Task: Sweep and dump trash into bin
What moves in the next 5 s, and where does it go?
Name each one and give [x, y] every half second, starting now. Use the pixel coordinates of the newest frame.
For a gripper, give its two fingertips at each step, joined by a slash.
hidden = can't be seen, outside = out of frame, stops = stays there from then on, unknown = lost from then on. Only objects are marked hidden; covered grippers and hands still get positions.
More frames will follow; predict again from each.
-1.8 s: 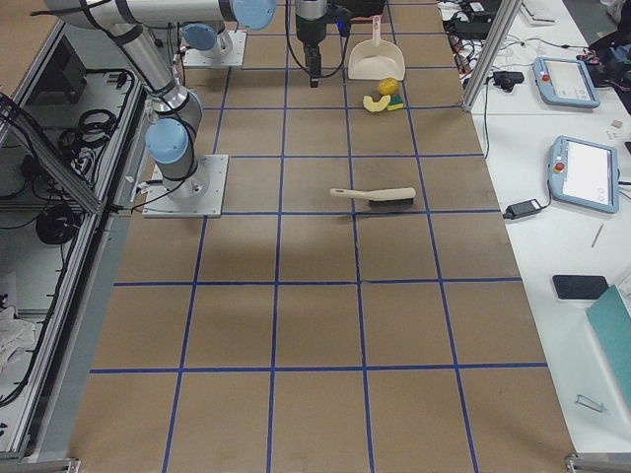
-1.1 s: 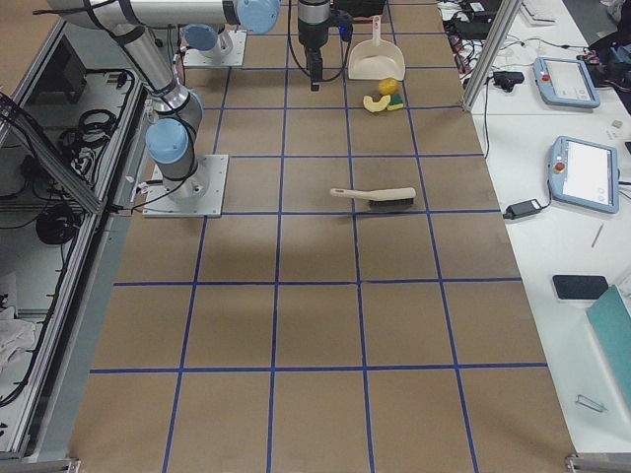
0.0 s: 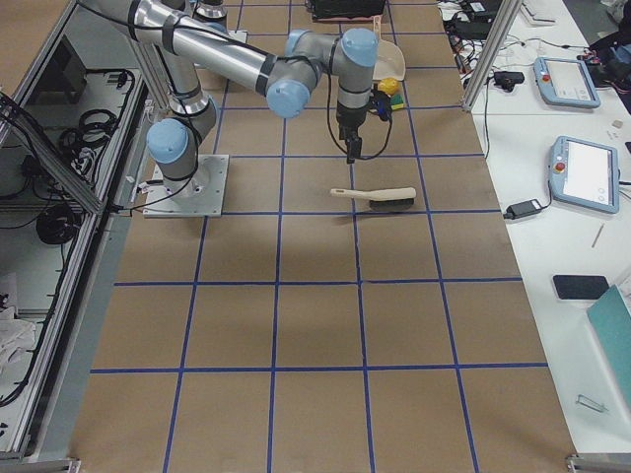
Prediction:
cream hand brush: [379, 197] [379, 197] [379, 197] [379, 197] [379, 197] [379, 195] [381, 188] [383, 181] [383, 165] [381, 140] [380, 128]
robot's left gripper: outside [378, 9]/[359, 13] [381, 19]/[362, 21] [387, 26]/[367, 28] [389, 29]/[369, 30] [387, 30]/[368, 31] [385, 31]/[367, 32] [380, 33]/[372, 33] stops
robot's right gripper: [343, 141]/[349, 163] [349, 169]/[355, 192] [349, 175]/[354, 198] [346, 179]/[350, 201] [348, 184]/[351, 204] [348, 188]/[351, 202] [348, 192]/[349, 198] [350, 188]/[351, 194] [356, 159]/[357, 164] [354, 133]/[354, 139] [353, 117]/[353, 122]

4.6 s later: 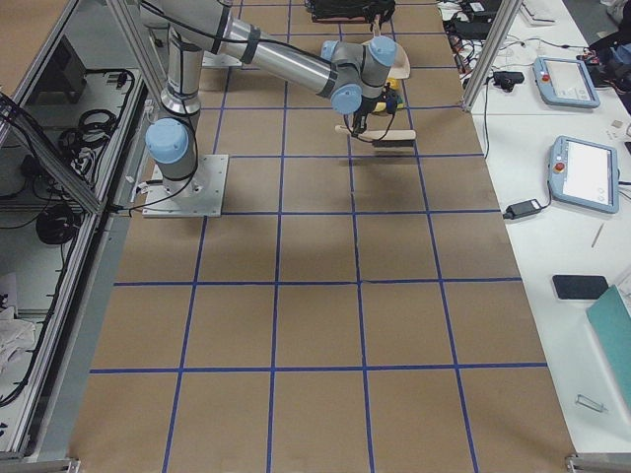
cream hand brush: [381, 136] [380, 127] [379, 118] [379, 108] [379, 98] [379, 88] [379, 79] [377, 73] [374, 66] [371, 57] [368, 48]
round yellow-orange fruit: [388, 86] [388, 86] [388, 86] [389, 84] [391, 78] [393, 72] [395, 66] [392, 60] stops
curved pale yellow scrap: [376, 103] [376, 103] [376, 102] [376, 99] [375, 89] [375, 79] [374, 70] [372, 65] stops
green and yellow sponge: [395, 102] [395, 102] [395, 101] [395, 101] hidden hidden hidden hidden [397, 71] stops
robot's right gripper: [354, 130]/[354, 135] [353, 116]/[352, 120] [352, 109]/[352, 113] [353, 102]/[352, 106] [353, 91]/[352, 96] [356, 80]/[354, 84] [354, 72]/[353, 77] [351, 63]/[349, 68] [345, 55]/[343, 59] [342, 41]/[339, 46] [341, 33]/[338, 37]

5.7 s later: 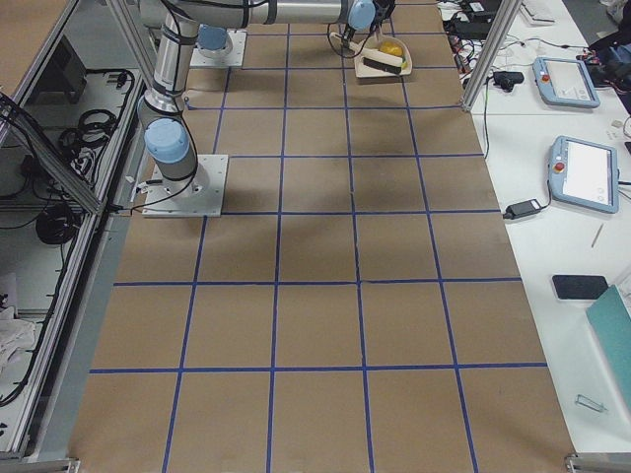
cream hand brush: [373, 57] [377, 79] [377, 117] [376, 157] [378, 180] [381, 192] [381, 197] stops
beige dustpan: [382, 54] [384, 37] hidden hidden hidden hidden hidden hidden hidden hidden hidden
round yellow-orange fruit: [390, 48] [394, 33] hidden hidden hidden hidden hidden hidden hidden hidden hidden
curved pale yellow scrap: [372, 57] [374, 44] hidden hidden hidden hidden hidden hidden hidden hidden hidden
green and yellow sponge: [398, 63] [398, 46] hidden hidden hidden hidden hidden hidden hidden hidden hidden
robot's left gripper: [380, 30]/[373, 30] [379, 15]/[372, 16] outside outside outside outside outside outside outside stops
robot's right gripper: [349, 43]/[346, 48] [351, 69]/[349, 74] [345, 104]/[345, 109] [343, 152]/[343, 158] [349, 175]/[349, 182] [351, 189]/[351, 195] [351, 193]/[351, 199] [351, 194]/[351, 200] [350, 195]/[350, 201] [354, 191]/[354, 205] [364, 177]/[365, 200]

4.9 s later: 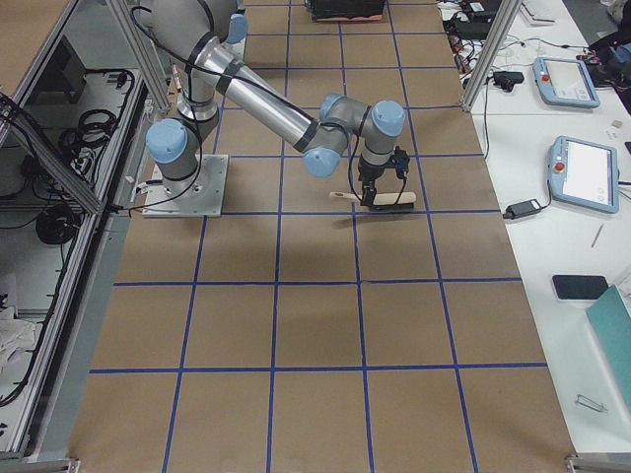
beige dustpan: hidden hidden hidden hidden [374, 4] [382, 27] [384, 44] [382, 53] [379, 56] stops
robot's left gripper: outside outside outside outside outside [381, 1]/[374, 0] [384, 20]/[377, 20] [382, 28]/[375, 28] [379, 30]/[372, 30] [379, 30]/[369, 29] [391, 15]/[370, 15]
robot's right gripper: [362, 182]/[363, 204] [363, 149]/[364, 173] [351, 110]/[349, 133] [345, 87]/[345, 108] [341, 81]/[341, 101] [338, 79]/[338, 97] [339, 77]/[337, 95] [332, 80]/[333, 98] [334, 79]/[337, 98] stops

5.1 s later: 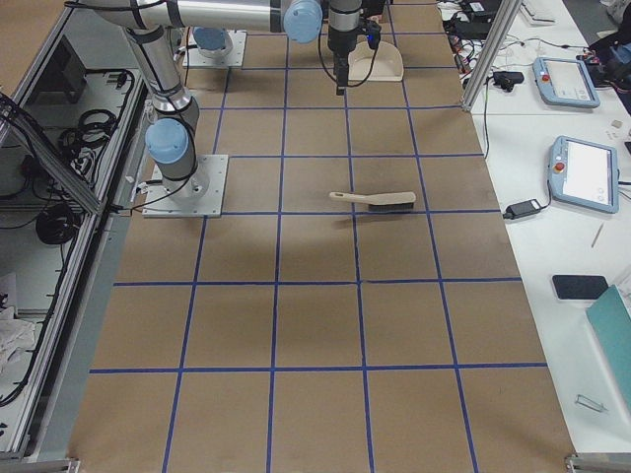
robot's left gripper: [390, 6]/[370, 7] outside outside outside outside stops

